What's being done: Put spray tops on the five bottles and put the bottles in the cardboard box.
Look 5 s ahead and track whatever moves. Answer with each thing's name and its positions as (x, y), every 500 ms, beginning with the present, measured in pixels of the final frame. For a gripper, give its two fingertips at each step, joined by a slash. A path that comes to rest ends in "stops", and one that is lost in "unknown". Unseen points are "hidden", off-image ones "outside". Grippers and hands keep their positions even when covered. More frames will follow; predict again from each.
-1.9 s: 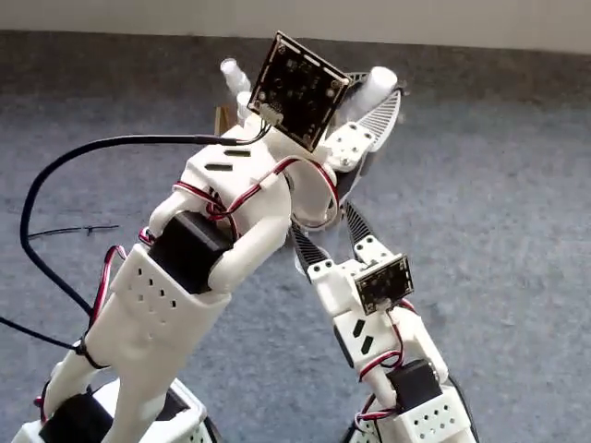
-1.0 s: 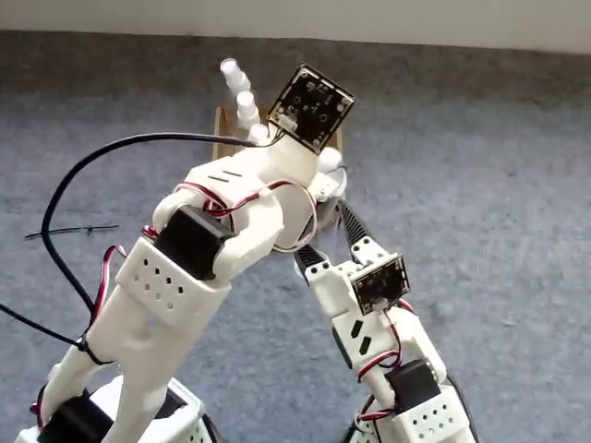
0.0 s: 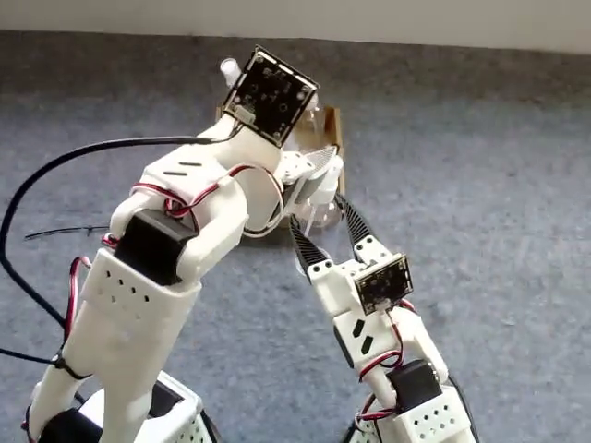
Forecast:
white spray top: (325, 183) (331, 174) (338, 164) (337, 156) (310, 149) (283, 143) (278, 140) (307, 143) (320, 135) (312, 132) (315, 147)
clear plastic bottle: (317, 235) (322, 226) (327, 217) (326, 208) (299, 203) (271, 197) (264, 192) (288, 189) (304, 175) (301, 169) (309, 180)
left gripper: (300, 129)/(338, 146) (263, 149)/(304, 166) (226, 168)/(271, 185) (197, 186)/(246, 204) (205, 196)/(254, 220) (213, 206)/(263, 235) (215, 211)/(267, 242) (209, 209)/(266, 235) stops
right gripper: (292, 215)/(337, 194) (298, 205)/(344, 185) (304, 196)/(351, 176) (304, 188)/(351, 168) (276, 185)/(322, 165) (248, 182)/(293, 162) (243, 177)/(287, 158) (271, 168)/(314, 154) (288, 152)/(330, 140) (285, 147)/(325, 136) (291, 159)/(329, 148)

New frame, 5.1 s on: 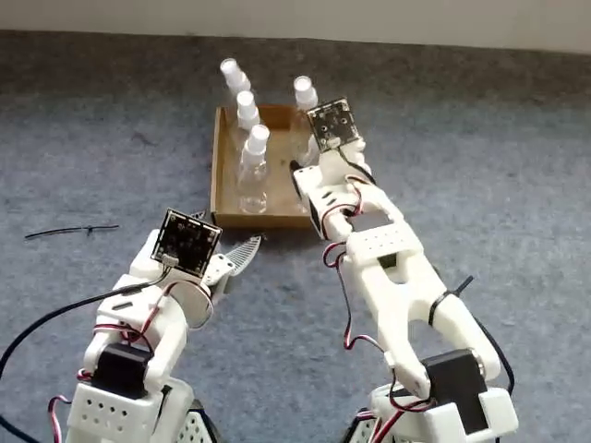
left gripper: (206, 211)/(261, 236) (206, 211)/(261, 236) (206, 211)/(261, 236) (206, 211)/(261, 236) (206, 211)/(261, 236) (206, 211)/(261, 236) (199, 212)/(255, 233) (161, 219)/(221, 227) (120, 249)/(174, 252) (131, 270)/(159, 277) (133, 280)/(157, 287)
right gripper: (293, 162)/(330, 150) (297, 159)/(331, 150) (290, 160)/(325, 150) (293, 159)/(329, 149) (295, 146)/(331, 136) (297, 125)/(334, 115) (309, 130)/(346, 121) (346, 205)/(368, 199) (363, 279)/(378, 275) (371, 301)/(383, 297) (375, 315)/(386, 310)

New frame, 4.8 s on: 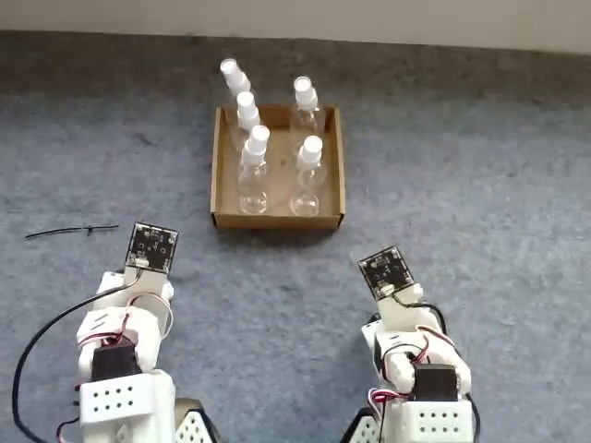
left gripper: (131, 277)/(157, 284) (135, 284)/(158, 292) (137, 289)/(159, 296) (137, 289)/(159, 296) (137, 289)/(159, 296) (137, 289)/(159, 296) (137, 289)/(159, 296) (137, 289)/(159, 296) (147, 294)/(168, 303) (159, 300)/(178, 310) (159, 300)/(178, 310)

